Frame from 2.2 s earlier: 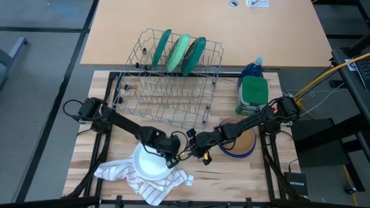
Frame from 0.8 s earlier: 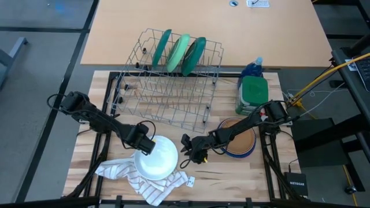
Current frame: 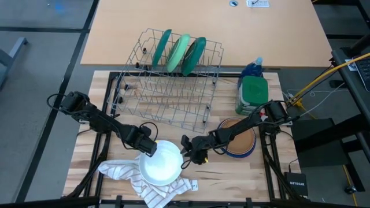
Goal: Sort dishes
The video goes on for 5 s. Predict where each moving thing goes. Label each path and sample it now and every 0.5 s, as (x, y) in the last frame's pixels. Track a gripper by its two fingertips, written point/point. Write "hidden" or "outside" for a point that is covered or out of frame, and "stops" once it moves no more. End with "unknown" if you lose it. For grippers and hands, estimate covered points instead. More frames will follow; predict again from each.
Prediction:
robot's left gripper: (142, 145)/(145, 147) (145, 147)/(148, 148) (141, 151)/(143, 152) (134, 161)/(136, 163) (137, 161)/(140, 162) (139, 160)/(142, 161) (141, 158)/(144, 159) (142, 159)/(145, 160) (145, 159)/(148, 160) (146, 159)/(149, 160) (142, 156)/(145, 158)

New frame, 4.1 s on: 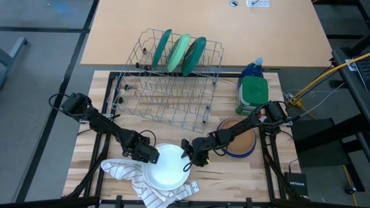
white plate: (166, 167) (166, 165) (166, 164) (166, 162) (166, 162) (166, 161) (165, 160) (164, 157) (163, 154) (161, 145) (158, 146)
robot's left gripper: (145, 159)/(148, 160) (146, 159)/(149, 160) (142, 156)/(145, 157) (142, 156)/(144, 158) (140, 155)/(143, 157) (140, 155)/(143, 156) (139, 155)/(142, 156) (140, 146)/(143, 147) (136, 130)/(139, 131) (133, 115)/(135, 116) (134, 113)/(135, 115)
robot's right gripper: (184, 159)/(181, 156) (184, 159)/(182, 157) (185, 160)/(183, 159) (185, 160)/(184, 160) (185, 160)/(184, 159) (185, 162)/(184, 161) (186, 167)/(185, 166) (186, 166)/(185, 166) (183, 165)/(182, 164) (173, 159)/(172, 159) (166, 157)/(166, 157)

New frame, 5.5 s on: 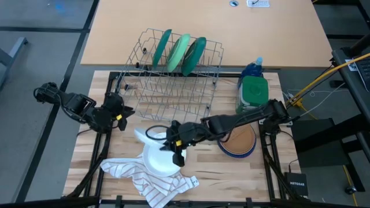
white plate: (154, 139) (169, 99) (220, 70) (228, 72) (225, 64) (223, 57) (214, 54) (210, 58) (209, 60) stops
robot's left gripper: (133, 109)/(135, 111) (131, 104)/(133, 106) (131, 102)/(132, 104) stops
robot's right gripper: (160, 148)/(160, 147) (174, 114)/(175, 113) (216, 85)/(217, 84) (228, 82)/(229, 82) (227, 69)/(227, 68) (226, 57)/(226, 57) (220, 53)/(220, 53) (216, 55)/(216, 55) (215, 56)/(215, 57) (211, 57)/(212, 57) (210, 58)/(210, 58)

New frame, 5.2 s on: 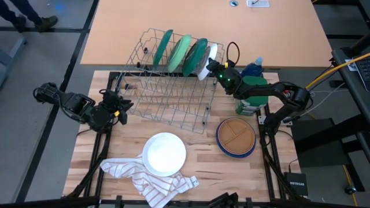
robot's left gripper: (132, 101)/(133, 103) (131, 101)/(133, 103) (132, 101)/(134, 104) (133, 102)/(135, 104) (133, 102)/(135, 104) (133, 102)/(135, 104) (133, 102)/(135, 104) (133, 102)/(135, 104) (137, 116)/(138, 119) (148, 126)/(149, 129) (153, 135)/(154, 138)
robot's right gripper: (209, 58)/(210, 59) (207, 61)/(207, 61) (208, 64)/(209, 64) (207, 65)/(208, 66) (207, 67)/(210, 68) (212, 69)/(214, 69) (216, 65)/(219, 66) (212, 68)/(214, 67) (200, 89)/(202, 86) (198, 117)/(197, 113) (202, 138)/(200, 133)

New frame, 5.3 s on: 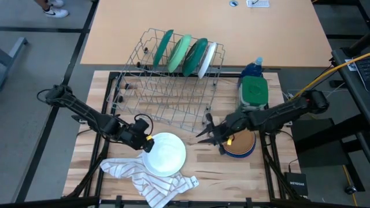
white plate: (164, 154) (164, 154) (164, 154) (164, 154) (165, 155) (166, 155) (167, 156) (169, 156) (171, 158) stops
robot's left gripper: (151, 138)/(153, 140) (143, 137)/(146, 138) (142, 146)/(145, 147) (142, 148)/(144, 149) (143, 149)/(147, 151) (143, 149)/(148, 151) (146, 150)/(151, 152) (150, 149)/(153, 151) (153, 150)/(154, 150) (156, 148)/(156, 148) (157, 146)/(157, 146)
robot's right gripper: (198, 142)/(196, 137) (193, 147)/(191, 142) stops

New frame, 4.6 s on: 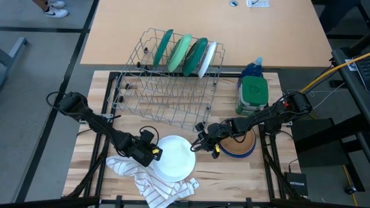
white plate: (173, 158) (172, 158) (169, 159) (167, 150) (165, 140) (162, 124) (152, 95) (149, 90) (148, 86) (144, 79) (140, 69)
robot's left gripper: (157, 147)/(157, 147) (157, 146)/(157, 146) (158, 144)/(158, 144) (157, 140)/(157, 140) (153, 129)/(153, 129) (146, 110)/(146, 110) (133, 88)/(133, 88) (135, 82)/(135, 82) (137, 79)/(137, 79) (135, 73)/(135, 73) (131, 64)/(131, 64)
robot's right gripper: (195, 149)/(193, 145) (194, 149)/(192, 145) (191, 147)/(189, 142) (185, 140)/(183, 135) (184, 133)/(183, 128) (181, 113)/(182, 107) (184, 78)/(187, 74) (179, 72)/(181, 72) (163, 78)/(165, 79) (156, 81)/(159, 83) (157, 91)/(159, 91)

